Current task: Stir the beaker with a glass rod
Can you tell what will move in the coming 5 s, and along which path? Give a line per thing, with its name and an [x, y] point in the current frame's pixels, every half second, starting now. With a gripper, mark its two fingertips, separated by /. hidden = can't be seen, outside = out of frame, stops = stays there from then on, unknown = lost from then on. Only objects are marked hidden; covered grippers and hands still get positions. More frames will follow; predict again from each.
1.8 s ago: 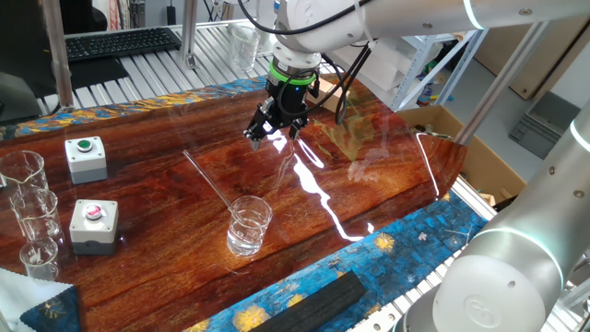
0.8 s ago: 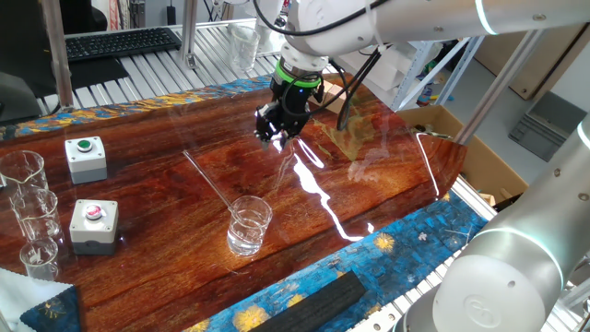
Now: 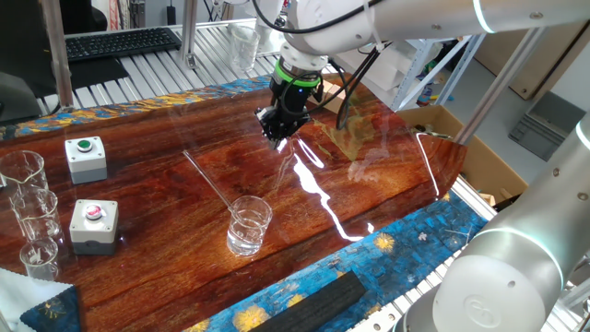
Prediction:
gripper: [270, 148]/[270, 148] [266, 149]/[266, 149] [262, 153]/[262, 153] [260, 155]/[260, 155] [258, 158]/[258, 158] [255, 162]/[255, 162] [253, 170]/[253, 170] stops

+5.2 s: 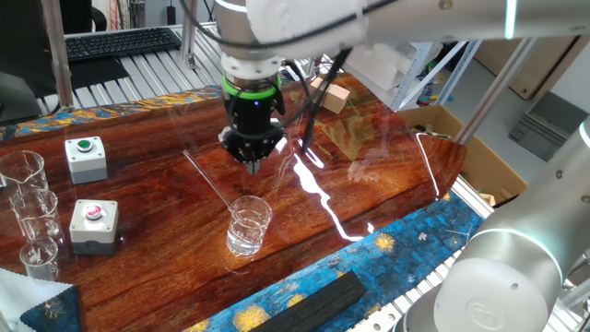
gripper: [251, 172]/[251, 172] [239, 173]/[239, 173] [223, 178]/[223, 178] [212, 184]/[212, 184] [201, 186]/[201, 186] [196, 185]/[196, 185] [191, 183]/[197, 183] [180, 180]/[200, 178] [181, 177]/[201, 175] [182, 173]/[201, 170] [183, 170]/[202, 168]

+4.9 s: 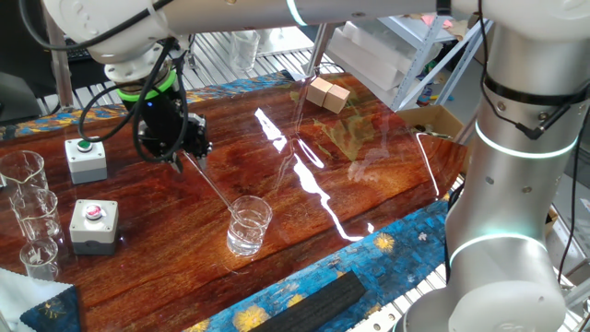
glass stirring rod: [220, 196] [220, 195] [223, 192] [227, 189] [236, 186] [244, 182] [251, 180] [254, 180] [254, 182] stops
gripper: [183, 170]/[202, 168] [191, 168]/[201, 166] [199, 163]/[204, 162] [210, 157]/[214, 156] [223, 151]/[226, 150] [234, 148]/[237, 148] [244, 145]/[248, 145] [249, 144]/[253, 144] [254, 146]/[257, 146] stops

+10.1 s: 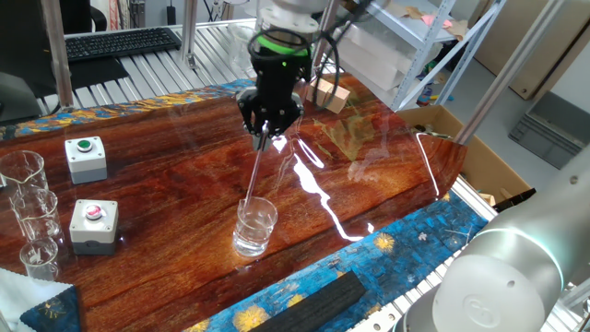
glass stirring rod: [253, 181] [253, 183] [254, 185] [258, 185] [258, 185] [257, 185] [255, 185] [255, 186] [241, 186] [236, 185] [236, 184]

